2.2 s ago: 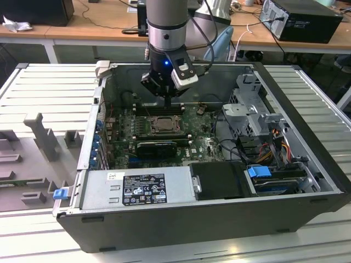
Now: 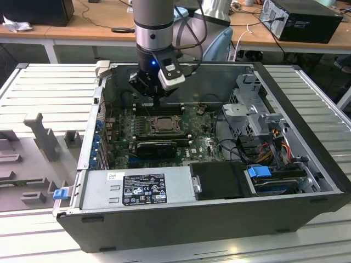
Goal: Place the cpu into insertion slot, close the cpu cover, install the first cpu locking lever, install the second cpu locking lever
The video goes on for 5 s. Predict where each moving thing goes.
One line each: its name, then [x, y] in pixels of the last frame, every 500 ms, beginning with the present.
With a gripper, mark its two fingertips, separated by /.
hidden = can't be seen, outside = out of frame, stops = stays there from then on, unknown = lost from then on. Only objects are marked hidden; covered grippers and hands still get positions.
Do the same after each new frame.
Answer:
gripper: [157, 108]/[157, 108] [156, 108]/[156, 108] [155, 108]/[155, 108] [154, 108]/[153, 108] [150, 108]/[150, 108] [145, 108]/[145, 108] [140, 109]/[140, 109] stops

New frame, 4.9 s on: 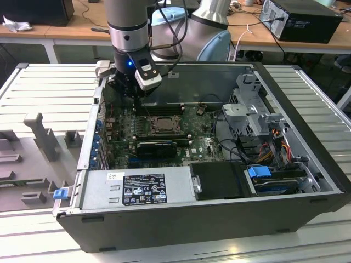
metal CPU locking lever: [145, 108] [145, 108] [145, 108] [146, 108] [147, 108] [150, 109] [153, 110] [156, 110] [160, 111] stops
gripper: [138, 108]/[138, 108] [138, 108]/[138, 108] [138, 107]/[137, 107] [138, 106]/[137, 106] [139, 106]/[139, 106] [141, 106]/[141, 106] [143, 106]/[142, 106] [144, 106]/[144, 106] [152, 106]/[152, 106] [159, 106]/[158, 106] [159, 106]/[159, 106]

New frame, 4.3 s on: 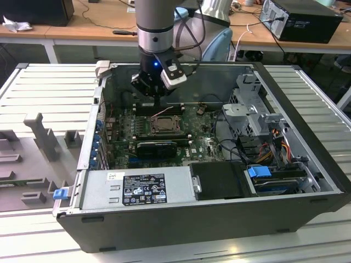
gripper: [157, 107]/[156, 107] [159, 105]/[159, 105] [159, 107]/[159, 107] [163, 108]/[163, 108] [163, 110]/[163, 110] [165, 110]/[165, 110] [167, 110]/[166, 110] [168, 111]/[168, 111] stops

